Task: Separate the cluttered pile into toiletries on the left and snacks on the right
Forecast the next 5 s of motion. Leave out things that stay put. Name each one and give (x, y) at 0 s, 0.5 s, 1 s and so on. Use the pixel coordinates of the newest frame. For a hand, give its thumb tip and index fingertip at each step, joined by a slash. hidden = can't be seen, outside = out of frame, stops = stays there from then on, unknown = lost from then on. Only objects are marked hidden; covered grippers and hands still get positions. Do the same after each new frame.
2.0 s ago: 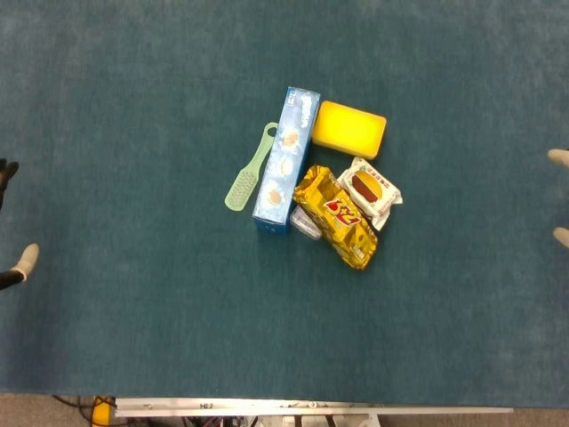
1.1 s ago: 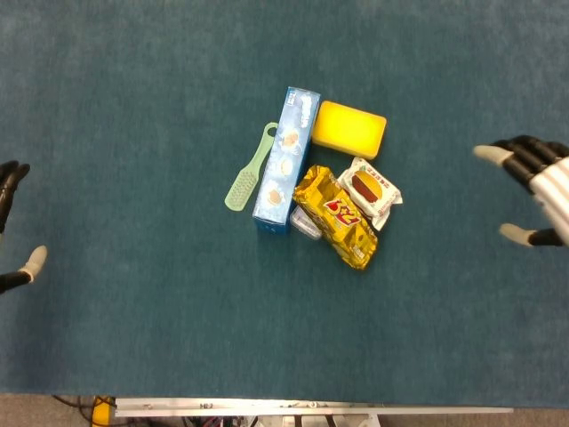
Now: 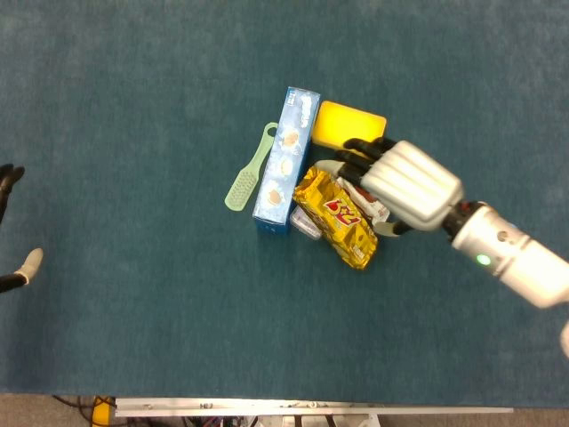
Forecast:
gold biscuit pack: (336, 216) (336, 216) (371, 241) (387, 241) (387, 241) (387, 241) (393, 239) (413, 230) (451, 203) (464, 192) (465, 191)
white snack packet: (369, 191) (369, 191) (379, 192) (386, 197) stops
left robot hand: (39, 250)/(23, 168) (36, 251)/(19, 170) (39, 253)/(22, 173) (46, 256)/(30, 176) (42, 259)/(26, 178) (38, 261)/(21, 181) (36, 263)/(18, 183) (37, 264)/(17, 184) (43, 264)/(26, 183) stops
right robot hand: (374, 228)/(317, 165) (350, 232)/(291, 176) (413, 243)/(355, 184) (470, 243)/(420, 177) (445, 247)/(389, 187) (418, 253)/(352, 209) (419, 245)/(361, 206) (441, 227)/(399, 183) (481, 201)/(449, 151) (483, 192)/(449, 134) (451, 194)/(403, 121)

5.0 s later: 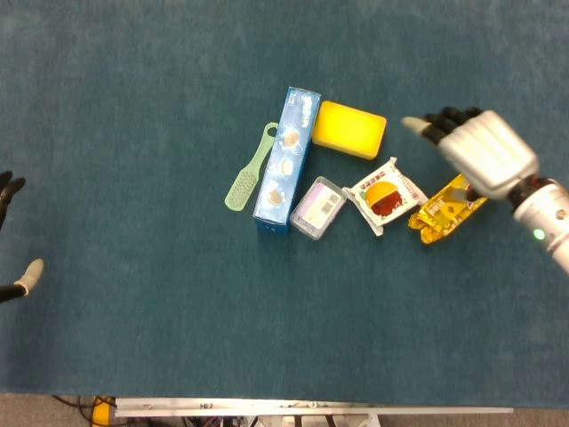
blue cookie box: (286, 160) (286, 160) (286, 160) (286, 160) (286, 160) (293, 149) (329, 112) (408, 93) (480, 91) (491, 106) (466, 114)
left robot hand: (40, 261)/(24, 180) (34, 263)/(15, 182) (23, 268)/(2, 188) (12, 272)/(0, 192) (3, 275)/(0, 195) (4, 276)/(0, 196) (7, 275)/(0, 195) (16, 274)/(0, 195) (26, 274)/(4, 196) stops
right robot hand: (451, 194)/(403, 121) (382, 193)/(313, 134) (338, 205)/(260, 161) (313, 209)/(227, 173) (300, 201)/(240, 172) (299, 187)/(248, 155) (337, 152)/(289, 109) (411, 136)/(369, 84) (476, 135)/(440, 81) (485, 145)/(449, 95) (459, 155)/(425, 107)

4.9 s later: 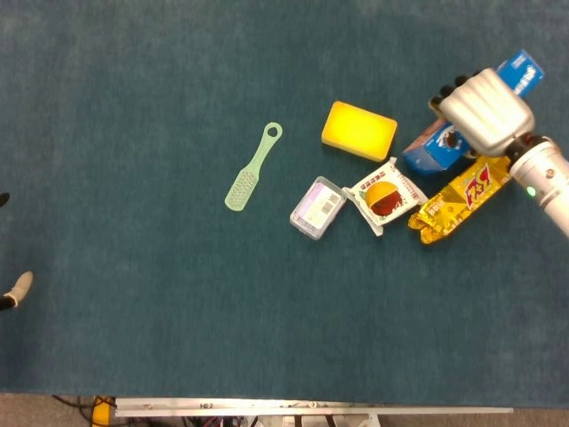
blue cookie box: (473, 113) (439, 120) (453, 115) (457, 107) stops
yellow soap box: (359, 131) (353, 131) (353, 131) (353, 131) (353, 131) (353, 131) (353, 131) (353, 131) (353, 131) (350, 133) (318, 174)
white snack packet: (385, 197) (375, 201) (376, 202) (376, 202) (376, 202) (376, 202) (376, 202) (376, 202) (376, 202) (376, 202) (375, 207)
small clear plastic case: (318, 208) (312, 213) (312, 213) (312, 213) (312, 213) (312, 213) (312, 213) (312, 213) (312, 213) (312, 213) (306, 226)
left robot hand: (30, 273)/(8, 196) (24, 274)/(1, 197) (26, 273)/(3, 196) (27, 271)/(4, 194) (25, 272)/(1, 195) (18, 269)/(0, 192) (14, 275)/(0, 197) (16, 278)/(0, 200) (21, 281)/(0, 204) stops
right robot hand: (466, 154)/(431, 105) (434, 160)/(398, 113) (447, 156)/(413, 106) (448, 149)/(414, 98) (452, 146)/(414, 85) (449, 147)/(408, 68) (386, 173)/(338, 93) (363, 166)/(323, 85) (354, 161)/(330, 84) (355, 176)/(333, 102) (325, 215)/(293, 145)

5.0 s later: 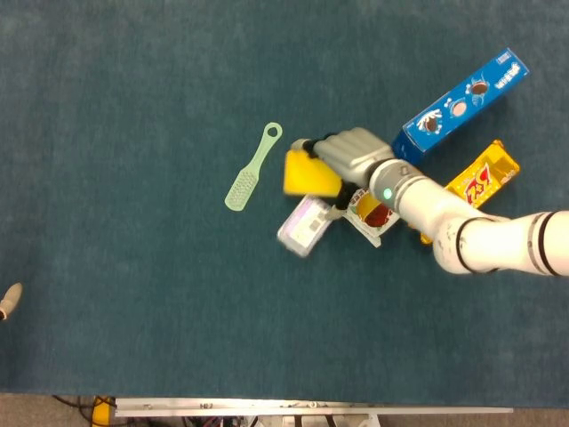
green brush: (252, 169) (250, 169) (250, 169) (250, 169) (250, 169) (249, 168) (241, 145) stops
yellow soap box: (318, 174) (284, 200) (284, 200) (284, 200) (284, 200) (284, 197) (272, 174) stops
small clear plastic case: (306, 226) (299, 249) (299, 249) (299, 249) (299, 249) (296, 246) (275, 224) stops
left robot hand: (20, 285)/(0, 206) (13, 286)/(0, 208) (9, 286)/(0, 208) (10, 289)/(0, 211) (8, 293)/(0, 215) (3, 295)/(0, 216) (5, 286)/(0, 206) (60, 256)/(67, 177) (157, 245)/(203, 181) (236, 247)/(279, 182) (292, 245)/(321, 183)
right robot hand: (325, 215)/(293, 145) (293, 238)/(254, 169) (300, 226)/(244, 158) (308, 247)/(248, 203) (310, 266)/(247, 240) (298, 268)/(236, 242) (277, 245)/(217, 208) (342, 209)/(282, 141) (445, 166)/(406, 75) (481, 187)/(449, 93) (497, 192)/(469, 96)

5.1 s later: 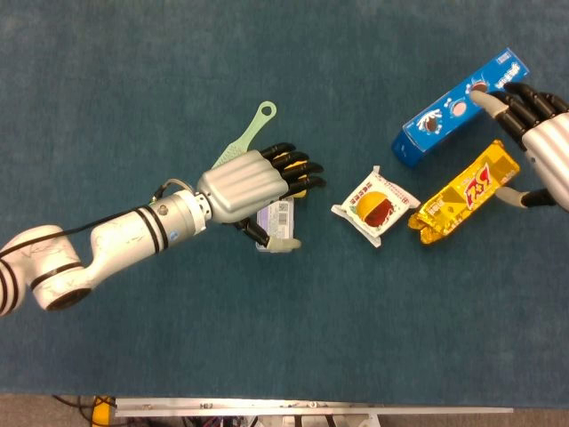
green brush: (241, 145) (241, 145) (229, 139) (216, 132) (216, 132) (216, 132) (190, 143) (171, 152) stops
yellow soap box: (272, 174) (272, 174) (252, 174) (182, 176) (182, 176) (182, 176) (181, 180) stops
left robot hand: (300, 244)/(325, 182) (298, 241)/(311, 190) (271, 238)/(279, 191) (204, 230)/(209, 181) (238, 195)/(238, 149) (229, 181)/(223, 141) (198, 187)/(190, 148) (191, 204)/(189, 152) (252, 256)/(268, 194) (294, 285)/(312, 228) (292, 276)/(300, 226)
right robot hand: (497, 191)/(470, 94) (494, 199)/(469, 104) (491, 201)/(466, 106) (485, 204)/(461, 108) (488, 208)/(467, 111) (490, 209)/(470, 112) (486, 209)/(466, 112) (485, 209)/(465, 112) (493, 209)/(474, 112) (501, 209)/(485, 111) (498, 209)/(482, 112)

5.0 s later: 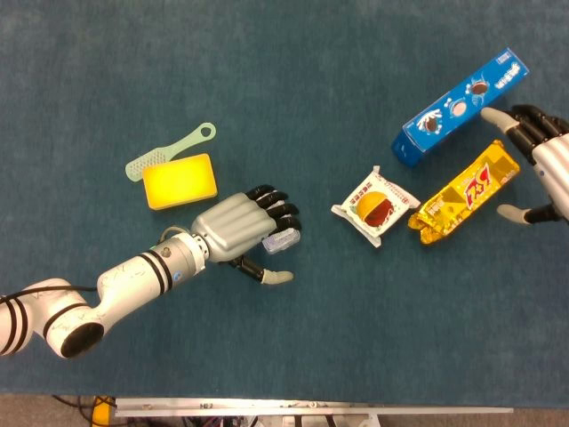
green brush: (168, 154) (168, 154) (168, 154) (168, 154) (168, 154) (168, 154) (163, 151) (142, 140) stops
yellow soap box: (180, 181) (180, 181) (180, 181) (180, 181) (180, 181) (179, 180) (171, 172) (148, 157) stops
small clear plastic case: (273, 222) (257, 231) (243, 237) (244, 237) (244, 237) (239, 232) (212, 208) (189, 189) stops
left robot hand: (292, 276)/(300, 226) (268, 281)/(277, 229) (220, 284)/(230, 227) (239, 318)/(264, 258) (260, 327)/(290, 271) (244, 319)/(272, 264) (215, 297)/(238, 243) (191, 270)/(207, 211) (166, 234)/(169, 168) (138, 229)/(134, 163) (135, 228)/(132, 162)
right robot hand: (498, 209)/(482, 112) (496, 210)/(479, 113) (491, 211)/(474, 114) (499, 211)/(483, 113) (510, 211)/(496, 112) (510, 213)/(496, 114) (506, 211)/(491, 113) (496, 201)/(470, 108) (470, 162)/(428, 81) (454, 156)/(405, 85) (453, 151)/(416, 93)

